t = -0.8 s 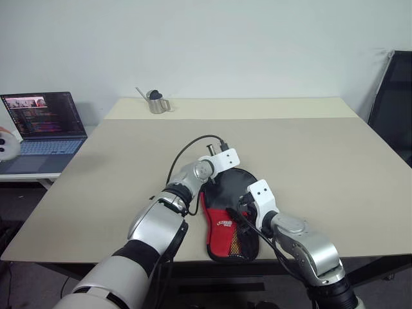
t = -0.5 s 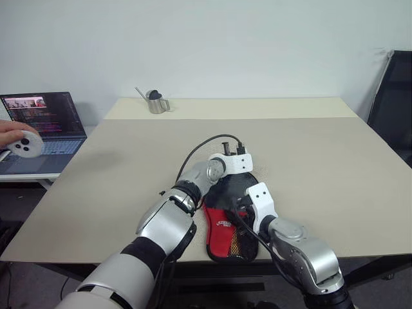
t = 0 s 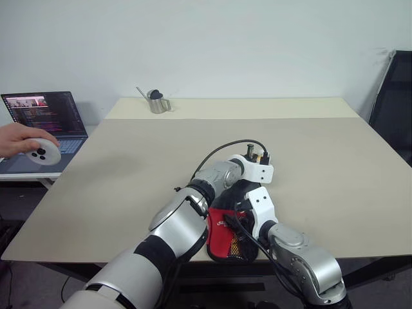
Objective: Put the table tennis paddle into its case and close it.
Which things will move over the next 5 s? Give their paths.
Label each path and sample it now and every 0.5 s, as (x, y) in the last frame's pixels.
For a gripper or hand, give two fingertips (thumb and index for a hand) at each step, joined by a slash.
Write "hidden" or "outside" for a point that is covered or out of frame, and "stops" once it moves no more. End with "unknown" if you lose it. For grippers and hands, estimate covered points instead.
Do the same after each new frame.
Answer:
white plush zipper charm: (259, 159) (255, 163) (251, 166) (249, 166) (252, 164) (251, 164) (250, 164) (247, 164) (244, 165) (262, 169) (279, 186)
white handheld controller: (42, 151) (24, 166) hidden hidden hidden hidden hidden hidden hidden hidden hidden
left gripper: (262, 161)/(263, 164) (256, 161)/(258, 165) (246, 151)/(251, 166) (217, 144)/(226, 165) (216, 160)/(225, 183) (232, 180)/(240, 204) (237, 185)/(244, 209) (235, 186)/(242, 210) (234, 185)/(241, 209) (235, 186)/(242, 210) (239, 188)/(246, 211)
right gripper: (223, 215)/(234, 207) (221, 215)/(233, 207) (218, 215)/(230, 206) (219, 211)/(234, 201) (231, 200)/(247, 186) (249, 165)/(268, 154) (242, 156)/(260, 150) (236, 163)/(250, 157) (239, 165)/(245, 162) (261, 170)/(264, 166) (277, 187)/(281, 182)
human hand: (40, 145)/(59, 145) (24, 159)/(49, 156) outside outside outside outside outside outside outside outside outside

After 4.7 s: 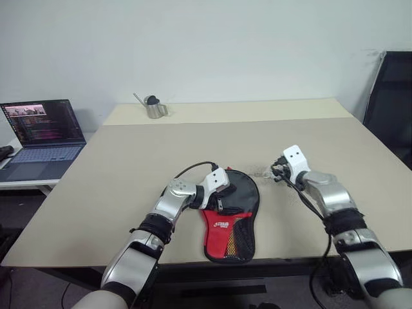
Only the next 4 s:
red and black paddle case: (230, 215) (234, 216) (239, 217) (244, 220) (246, 221) (247, 221) (247, 223) (245, 223) (236, 220)
white plush zipper charm: (272, 172) (284, 195) (295, 218) (301, 249) (295, 278) (286, 297) (261, 279) (254, 277) (241, 274)
left gripper: (236, 187)/(243, 211) (241, 189)/(248, 212) (245, 190)/(252, 214) (251, 192)/(258, 217) (255, 194)/(261, 219) (256, 194)/(263, 220) (256, 194)/(263, 220) (255, 194)/(262, 220) (216, 184)/(226, 207)
right gripper: (271, 173)/(274, 169) (282, 197)/(285, 191) (292, 221)/(297, 213) (297, 253)/(302, 243) (292, 284)/(297, 272) (283, 304)/(290, 292) (276, 283)/(280, 274) (274, 207)/(286, 186) (274, 196)/(285, 177)

